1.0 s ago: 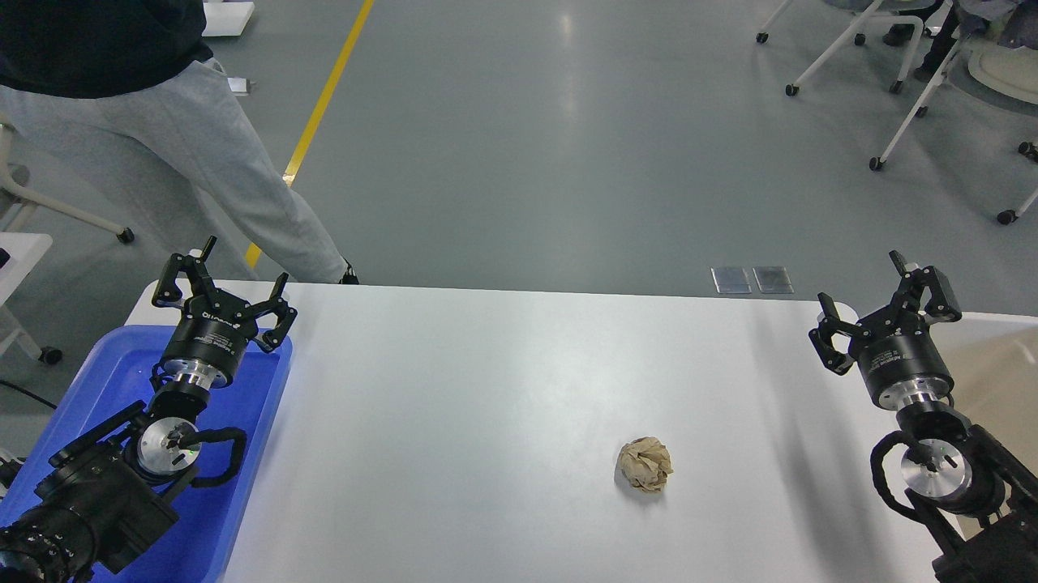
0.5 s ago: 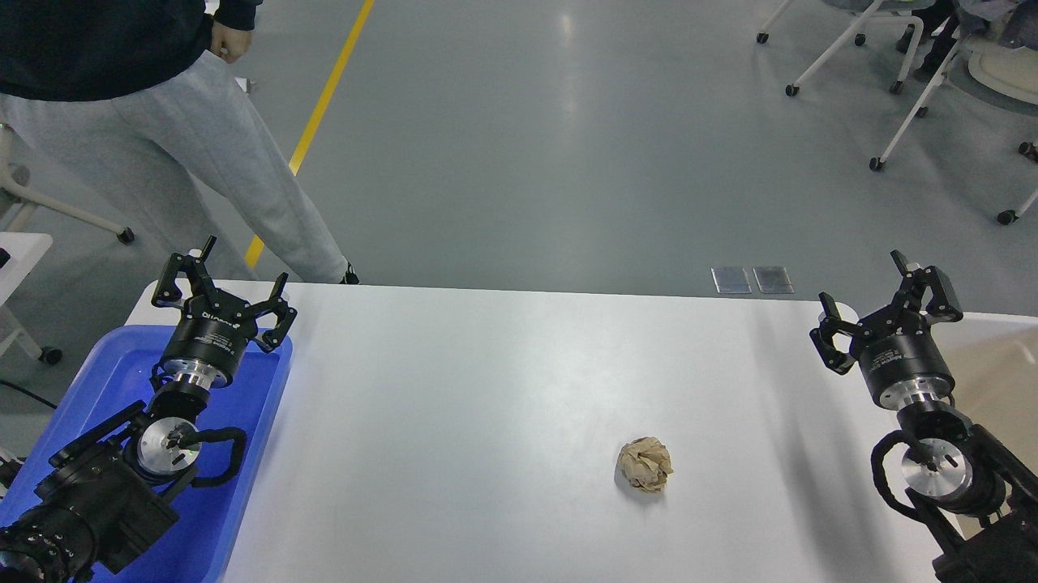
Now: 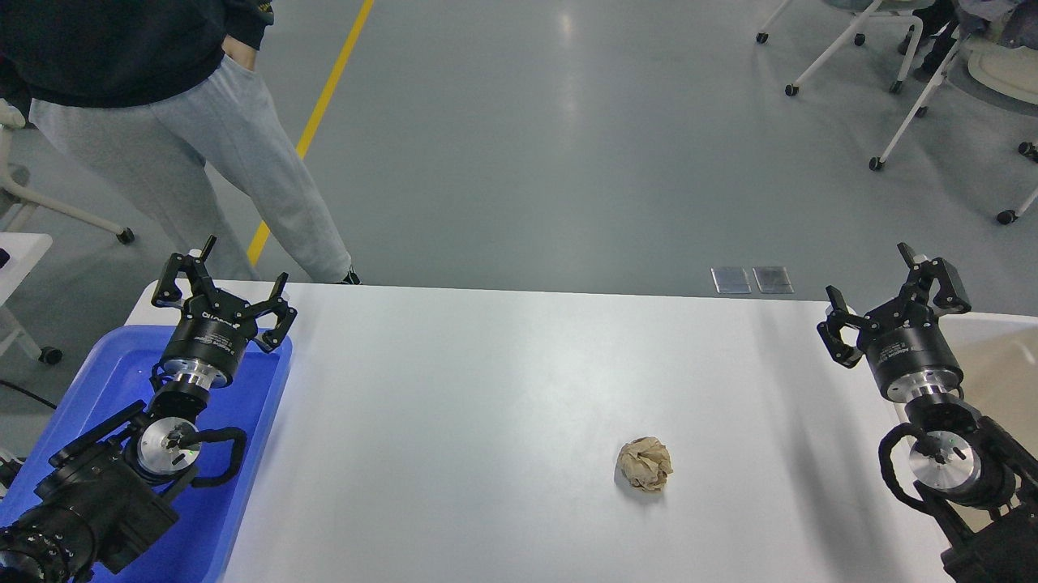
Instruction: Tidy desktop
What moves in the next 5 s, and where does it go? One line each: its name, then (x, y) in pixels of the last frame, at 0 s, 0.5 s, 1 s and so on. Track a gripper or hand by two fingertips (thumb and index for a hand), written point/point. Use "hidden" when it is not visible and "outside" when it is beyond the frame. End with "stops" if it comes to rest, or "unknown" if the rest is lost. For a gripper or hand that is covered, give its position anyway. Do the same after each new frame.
crumpled brown paper ball: (646, 465) (646, 465) (646, 465) (646, 465) (646, 465) (646, 465) (646, 465) (646, 465) (642, 462) (636, 457) (662, 372)
robot's right gripper: (915, 246)/(847, 284) (911, 247)/(844, 284) (879, 205)/(830, 259) (721, 253)/(742, 293) (615, 388)/(662, 369) (611, 462)/(645, 416) (613, 479)/(646, 432) (616, 477)/(649, 432) (616, 462)/(617, 460) (614, 454)/(614, 454) (642, 361)/(642, 361)

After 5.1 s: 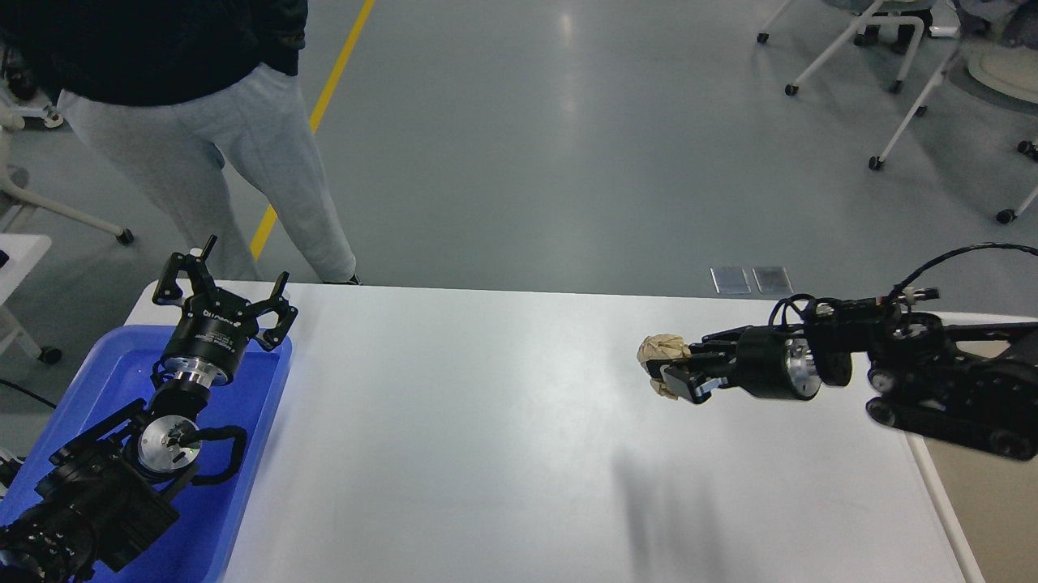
crumpled brown paper ball: (665, 363) (710, 289) (822, 275) (967, 263) hidden hidden (1036, 424) hidden hidden hidden hidden
hand on the left: outside outside outside outside outside outside outside outside outside (76, 106)/(83, 132) (207, 116)/(212, 134)
hand on the right: outside outside outside outside outside outside outside (169, 21)/(177, 53) outside (264, 53)/(273, 66) (307, 55)/(310, 64)
robot's right gripper: (646, 347)/(646, 347) (687, 279)/(687, 279) (811, 256)/(811, 256) (969, 240)/(969, 240) outside outside outside outside outside outside outside/(992, 354)

